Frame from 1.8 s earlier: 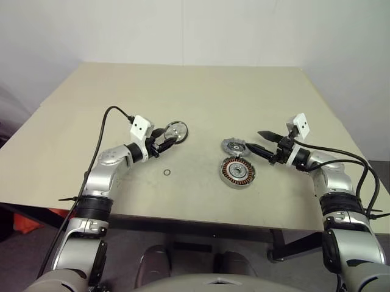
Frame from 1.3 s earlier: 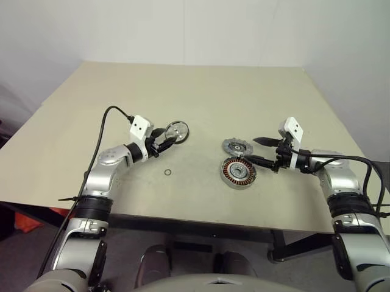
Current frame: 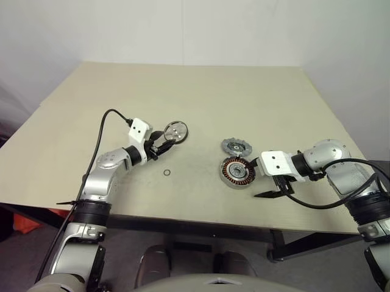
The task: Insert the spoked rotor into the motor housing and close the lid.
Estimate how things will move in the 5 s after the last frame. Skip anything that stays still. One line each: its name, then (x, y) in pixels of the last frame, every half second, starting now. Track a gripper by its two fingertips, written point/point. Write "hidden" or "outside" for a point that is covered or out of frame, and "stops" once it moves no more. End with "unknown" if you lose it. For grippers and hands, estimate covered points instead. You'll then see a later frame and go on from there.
motor housing with copper coils: (238, 172) (238, 172) (238, 172) (238, 172) (236, 171) (240, 168) (239, 162) (228, 156) (214, 155) (211, 157) (207, 158)
grey motor lid: (236, 147) (236, 147) (236, 147) (241, 148) (241, 147) (254, 149) (259, 149) (250, 146) (235, 143) (231, 143) (227, 144)
right gripper: (253, 196)/(246, 166) (257, 196)/(244, 169) (259, 192)/(247, 167) (257, 188)/(250, 174) (253, 183)/(248, 175) (255, 180)/(250, 173) (252, 174)/(247, 168) (241, 168)/(236, 162) (226, 167)/(221, 160) (222, 173)/(214, 159) (218, 178)/(208, 157)

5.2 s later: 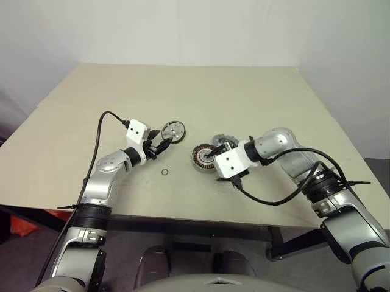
small metal washer: (165, 172) (165, 172) (165, 172) (165, 172) (165, 172) (165, 172) (165, 173) (165, 172) (169, 167) (180, 150) (196, 152)
left gripper: (161, 130)/(173, 138) (162, 142)/(173, 151) (162, 155)/(174, 165) (162, 162)/(173, 173) (162, 164)/(173, 176) (163, 166)/(172, 176) (165, 169)/(170, 175) (165, 169)/(170, 174) (169, 164)/(173, 169) (179, 148)/(184, 152) (195, 149)/(200, 153)
right gripper: (216, 179)/(206, 157) (213, 162)/(211, 142) (210, 144)/(215, 126) (208, 133)/(218, 116) (208, 131)/(219, 114) (209, 129)/(220, 113) (210, 126)/(221, 110) stops

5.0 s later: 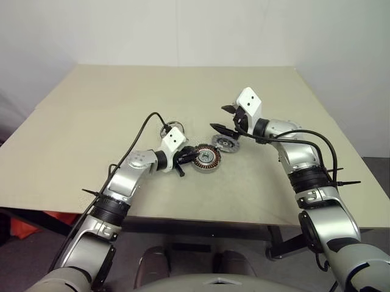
small metal washer: (196, 152) (201, 152) (204, 153) (206, 155) stops
left gripper: (195, 149)/(200, 153) (200, 149)/(204, 153) (203, 150)/(208, 154) (205, 152)/(209, 156) (207, 150)/(212, 155) (210, 148)/(215, 155) (195, 140)/(202, 149) (168, 128)/(178, 136) (158, 133)/(168, 139) (149, 136)/(160, 141) (147, 136)/(159, 141)
right gripper: (210, 124)/(221, 108) (210, 124)/(221, 107) (211, 125)/(222, 109) (211, 128)/(223, 112) (211, 127)/(224, 110) (211, 127)/(223, 110) (208, 134)/(220, 117) (202, 146)/(214, 128) (207, 147)/(214, 138) (211, 148)/(213, 146) (209, 148)/(211, 145)

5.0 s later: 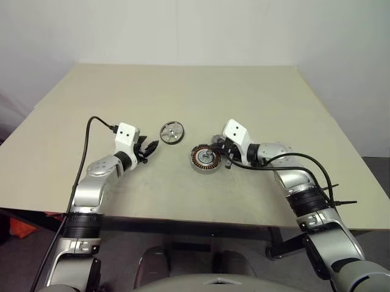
left gripper: (147, 136)/(159, 141) (146, 134)/(158, 139) (145, 134)/(157, 139) (143, 133)/(155, 138) (137, 129)/(149, 133) (135, 128)/(147, 133) (135, 128)/(147, 133) (133, 127)/(146, 131) stops

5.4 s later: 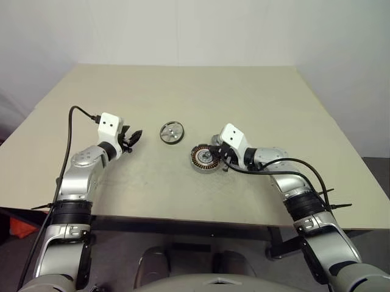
spoked rotor: (172, 133) (172, 133) (172, 133) (172, 133) (172, 133) (172, 133) (174, 133) (179, 131) (180, 129) stops
left gripper: (130, 126)/(143, 130) (128, 125)/(140, 129) (126, 125)/(139, 128) (126, 125)/(138, 128) (132, 125)/(144, 128) (155, 128)/(166, 128) (167, 131)/(173, 130) (176, 132)/(180, 130) (177, 131)/(180, 129) (178, 130)/(180, 127) (175, 129)/(177, 126)
right gripper: (208, 150)/(210, 147) (207, 152)/(208, 150) (205, 153)/(207, 150) (205, 153)/(207, 150) (200, 128)/(202, 125) (198, 130)/(200, 128) (200, 130)/(201, 127) stops

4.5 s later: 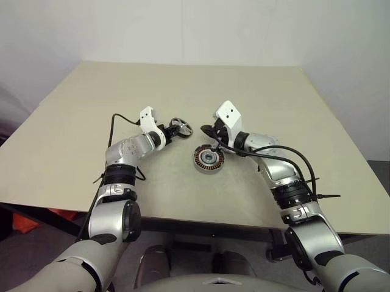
spoked rotor: (181, 128) (181, 127) (182, 113) (196, 137) (204, 148) (210, 153) (210, 155) (209, 155) stops
left gripper: (178, 130)/(180, 127) (175, 129)/(177, 126) (173, 116)/(176, 113) (186, 139)/(188, 136) (194, 150)/(196, 146) (199, 154)/(202, 150) (199, 155)/(201, 151) (198, 154)/(201, 150) (186, 152)/(191, 146) (176, 146)/(179, 141) (165, 141)/(168, 137)
right gripper: (200, 128)/(202, 126) (202, 127)/(203, 125) (219, 125)/(221, 122) (242, 121)/(244, 119) (246, 120)/(249, 118) (246, 120)/(248, 118) (245, 119)/(247, 117) (244, 120)/(246, 117) (238, 126)/(240, 123) (224, 140)/(226, 137) (211, 155)/(213, 151)

